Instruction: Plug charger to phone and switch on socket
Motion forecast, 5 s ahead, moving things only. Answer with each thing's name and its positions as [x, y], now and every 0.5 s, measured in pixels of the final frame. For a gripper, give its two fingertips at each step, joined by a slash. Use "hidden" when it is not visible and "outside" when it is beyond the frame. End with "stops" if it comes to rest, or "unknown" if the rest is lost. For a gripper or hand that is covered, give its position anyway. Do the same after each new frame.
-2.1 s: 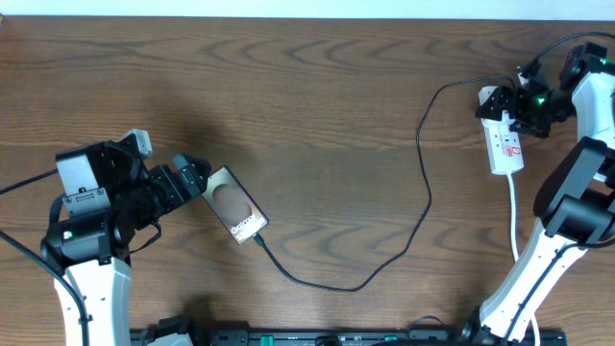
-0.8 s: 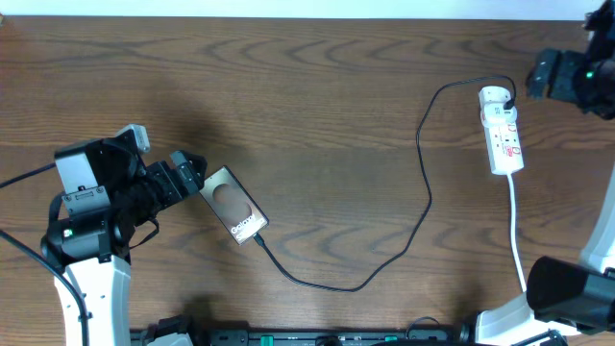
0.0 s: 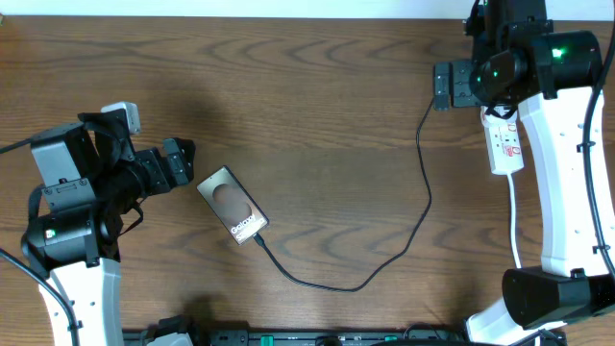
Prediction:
robot's left gripper: [145, 152]/[194, 144] [145, 150]/[194, 143] [145, 150]/[194, 143] [145, 150]/[194, 143] [145, 172]/[203, 173] [135, 184]/[200, 194] [155, 185]/[211, 193] [166, 194]/[217, 200] stops

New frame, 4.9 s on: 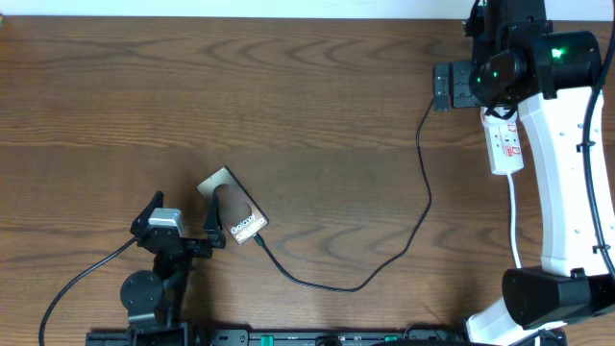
robot's right gripper: [438, 92]/[496, 89] [411, 30]/[469, 25] [409, 42]/[471, 33] [421, 129]/[480, 113] [428, 180]/[483, 164] [425, 199]/[477, 184] [423, 208]/[472, 194] [431, 203]/[484, 190] stops

